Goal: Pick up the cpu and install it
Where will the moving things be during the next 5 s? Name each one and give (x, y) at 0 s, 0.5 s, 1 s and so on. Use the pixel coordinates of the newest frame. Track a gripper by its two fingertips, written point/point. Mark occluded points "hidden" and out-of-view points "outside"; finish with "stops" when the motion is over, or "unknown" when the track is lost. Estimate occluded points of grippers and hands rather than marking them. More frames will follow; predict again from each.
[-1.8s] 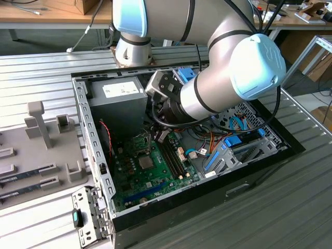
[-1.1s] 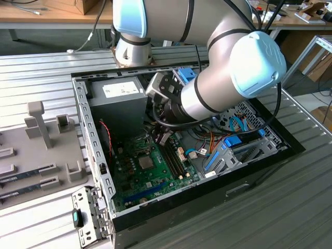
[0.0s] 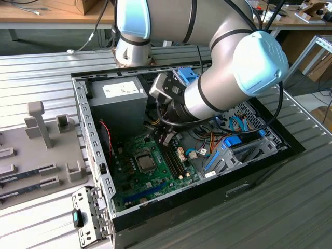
gripper: (154, 134)/(154, 134) (158, 133)/(158, 133) (156, 129)/(156, 129) (154, 124)/(154, 124) (150, 125)/(150, 125) (146, 127)/(146, 127) (147, 130)/(147, 130) (148, 135)/(148, 135) (151, 144)/(151, 144) (153, 146)/(153, 147) (153, 148)/(153, 148)

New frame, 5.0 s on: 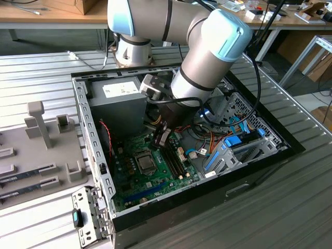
thin metal socket lever: (150, 148) (150, 149) (150, 149) (150, 149) (151, 150) (151, 150) (152, 150) (152, 152) (153, 154) stops
gripper: (153, 148)/(153, 148) (153, 149)/(153, 149) (154, 150)/(154, 150) (154, 150)/(154, 150) (154, 149)/(154, 149) (157, 148)/(157, 149) (158, 151)/(158, 151) (158, 155)/(158, 155) (158, 159)/(158, 159) (158, 161)/(158, 161) (158, 162)/(158, 162)

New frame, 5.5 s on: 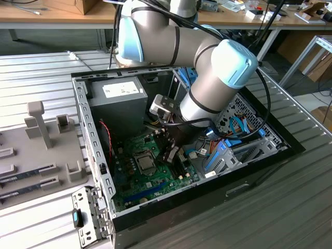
gripper: (160, 163)/(160, 163) (160, 163)/(160, 163) (160, 159)/(160, 160) (160, 159)/(160, 159) (160, 161)/(160, 161) (161, 162)/(160, 163) (161, 163)/(161, 164) (160, 165)/(160, 165) (160, 164)/(160, 164) (161, 162)/(160, 162) (162, 154)/(162, 154)

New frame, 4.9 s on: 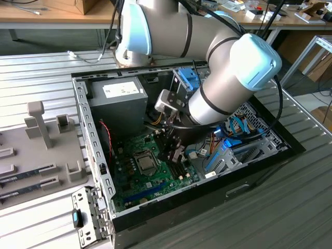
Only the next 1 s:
gripper: (161, 158)/(161, 158) (161, 145)/(161, 146) (161, 145)/(161, 145)

